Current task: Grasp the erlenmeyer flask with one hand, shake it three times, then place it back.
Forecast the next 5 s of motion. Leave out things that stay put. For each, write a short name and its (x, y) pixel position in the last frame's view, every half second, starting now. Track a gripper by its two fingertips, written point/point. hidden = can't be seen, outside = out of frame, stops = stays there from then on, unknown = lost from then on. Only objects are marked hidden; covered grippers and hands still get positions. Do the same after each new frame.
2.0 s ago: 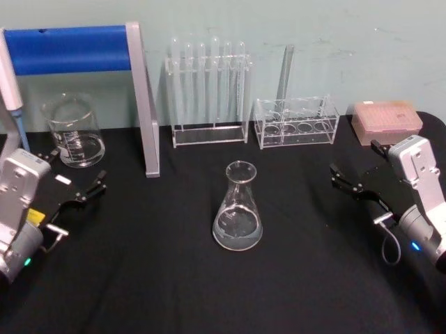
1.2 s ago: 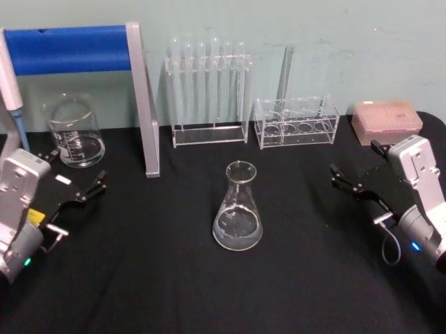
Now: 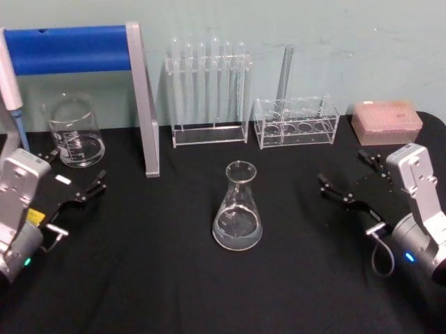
glass erlenmeyer flask: (238, 209) (238, 209) (238, 209) (238, 209) (238, 209) (238, 209) (238, 209) (238, 209) (247, 183) (249, 171) (233, 179)
robot's right gripper: (324, 176)/(362, 153) (276, 197)/(311, 172) (248, 211)/(279, 183) (231, 204)/(260, 175) (219, 191)/(249, 163) (219, 191)/(248, 162) (223, 185)/(243, 166) (227, 182)/(240, 169) (238, 152)/(253, 140) (241, 140)/(257, 127) (227, 146)/(243, 133)

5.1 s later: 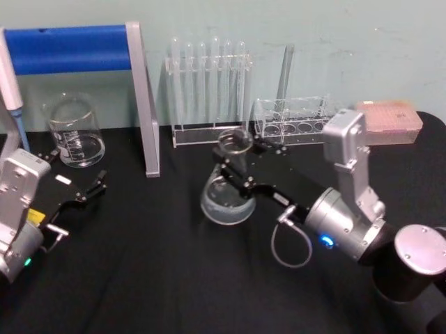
glass erlenmeyer flask: (230, 180) (192, 204) (195, 203) (245, 172) (305, 148) (315, 148) (255, 169) (208, 196) (211, 194) (256, 172) (307, 150)
robot's right gripper: (218, 150)/(234, 136) (175, 176)/(191, 159) (169, 181)/(185, 164) (232, 142)/(249, 129) (299, 117)/(318, 108) (309, 116)/(328, 108) (245, 135)/(263, 124) (191, 167)/(207, 152) (188, 170)/(204, 155) (253, 134)/(271, 124) (303, 118)/(322, 110)

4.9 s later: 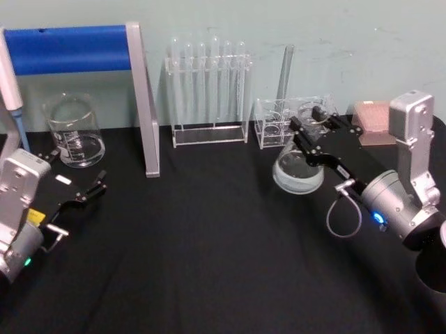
glass erlenmeyer flask: (302, 151) (327, 146) (298, 156) (239, 183) (217, 198) (235, 187) (290, 160) (319, 152) (302, 162) (287, 173) (272, 186)
robot's right gripper: (298, 119)/(316, 111) (323, 114)/(342, 107) (293, 123)/(311, 115) (224, 153)/(241, 141) (192, 178)/(208, 162) (223, 156)/(239, 143) (289, 124)/(307, 115) (321, 118)/(340, 110) (301, 127)/(319, 118) (265, 144)/(283, 134) (258, 153)/(275, 143)

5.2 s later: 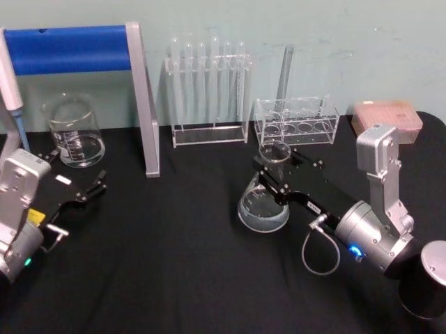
glass erlenmeyer flask: (266, 191) (264, 200) (263, 210) stops
robot's right gripper: (259, 158)/(275, 148) (257, 170)/(273, 159) (254, 180)/(270, 169) (253, 183)/(269, 172) (252, 184)/(270, 172) (245, 190)/(278, 167) (248, 195)/(282, 171) (267, 217)/(300, 191) (310, 196)/(347, 176) (328, 165)/(368, 150) (323, 168)/(363, 151)

